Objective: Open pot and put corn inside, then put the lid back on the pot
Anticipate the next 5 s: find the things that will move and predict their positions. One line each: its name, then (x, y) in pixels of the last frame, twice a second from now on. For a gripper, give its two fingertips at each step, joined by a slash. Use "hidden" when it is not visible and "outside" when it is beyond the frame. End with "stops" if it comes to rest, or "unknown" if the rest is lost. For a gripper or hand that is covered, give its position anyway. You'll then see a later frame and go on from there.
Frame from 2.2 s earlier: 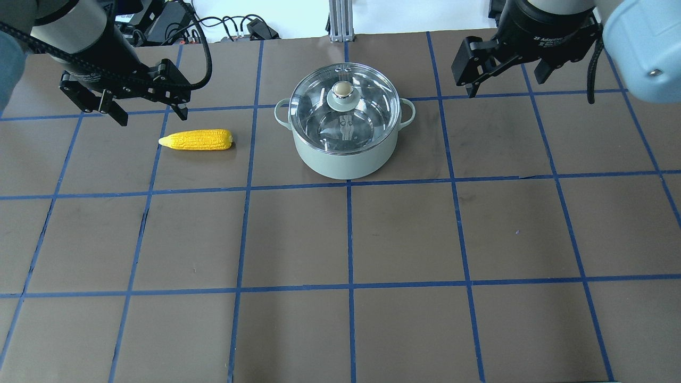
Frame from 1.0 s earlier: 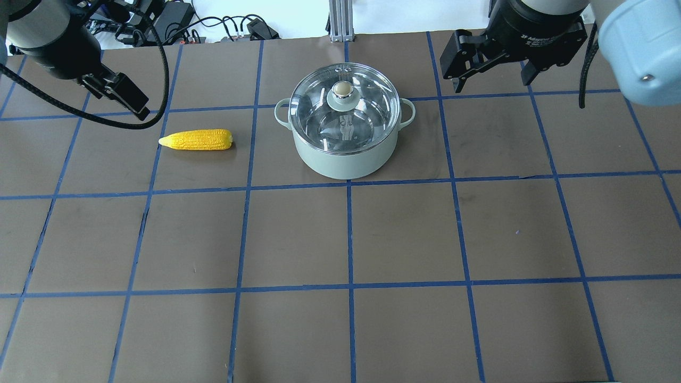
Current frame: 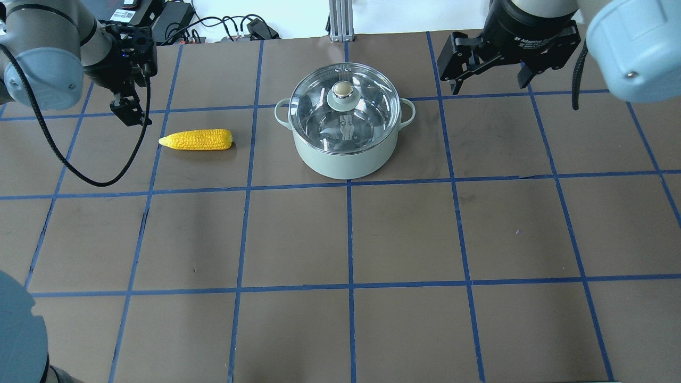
yellow corn cob: (197, 139) (197, 139) (197, 139) (197, 139) (197, 139) (197, 139) (197, 139) (188, 125) (193, 94) (229, 59) (298, 62)
glass pot lid: (345, 106) (345, 106) (345, 106) (345, 106) (345, 106) (345, 106) (344, 106) (349, 96) (386, 94) (445, 105) (474, 120)
robot's left gripper: (147, 88)/(149, 124) (174, 110)/(168, 142) (185, 124)/(179, 153) (189, 127)/(182, 156) (190, 122)/(185, 151) (193, 123)/(189, 152) (195, 130)/(193, 152) (191, 125)/(190, 139) (180, 85)/(180, 100) (224, 47)/(226, 62) (293, 53)/(294, 69)
robot's right gripper: (455, 89)/(516, 84) (421, 71)/(474, 70) (350, 63)/(395, 70) (326, 78)/(368, 85) (321, 85)/(362, 87) (325, 89)/(359, 89) (331, 90)/(355, 90) (333, 80)/(355, 79) (364, 65)/(390, 63) (435, 78)/(466, 75) (457, 92)/(490, 87)

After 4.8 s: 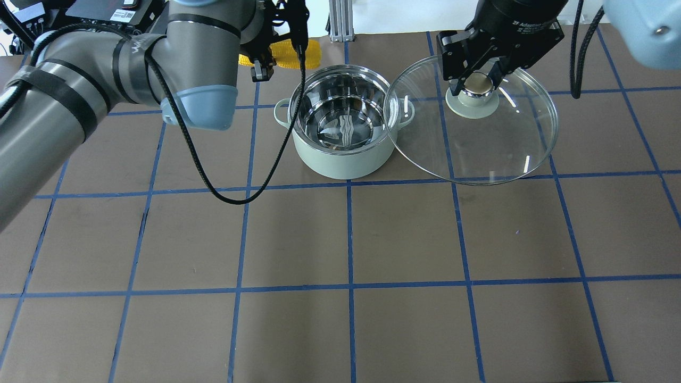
yellow corn cob: (278, 54) (334, 77) (345, 97) (345, 99) (344, 115) stops
glass pot lid: (472, 118) (476, 122) (478, 123) (478, 123) (478, 122) (476, 116) (463, 108) (410, 98) (365, 93) (348, 100) (343, 101)
robot's left gripper: (271, 47)/(273, 63) (321, 68)/(322, 83) (333, 89)/(333, 102) (331, 83)/(335, 107) (315, 62)/(324, 104) (246, 52)/(263, 89) (177, 50)/(208, 76) (130, 75)/(178, 84) (113, 98)/(166, 98) (123, 125)/(175, 123) (147, 132)/(198, 130)
robot's right gripper: (455, 89)/(487, 85) (458, 94)/(491, 89) (461, 95)/(493, 90) (461, 95)/(493, 90) (460, 94)/(493, 89) (460, 94)/(492, 88) (456, 75)/(487, 72) (401, 59)/(429, 58) (350, 72)/(374, 73) (334, 81)/(357, 83) (331, 82)/(354, 81)

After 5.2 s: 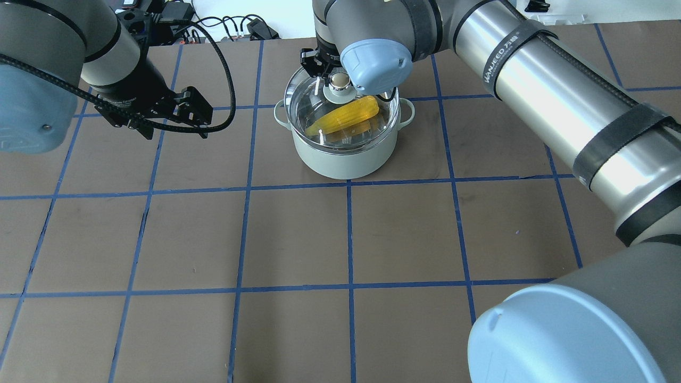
robot's left gripper: (154, 135)/(204, 133) (159, 138)/(209, 137) (155, 141)/(206, 140) (154, 141)/(205, 141) (153, 142)/(204, 142) (152, 142)/(203, 141) (151, 149)/(203, 147) stops
robot's right gripper: (330, 82)/(353, 81) (330, 86)/(353, 85) (332, 87)/(354, 86) (333, 87)/(355, 86) (333, 88)/(355, 88) (334, 90)/(356, 89) (334, 90)/(356, 89) (324, 80)/(364, 78) (375, 73)/(424, 71) (447, 104)/(506, 101) (475, 111)/(538, 104)

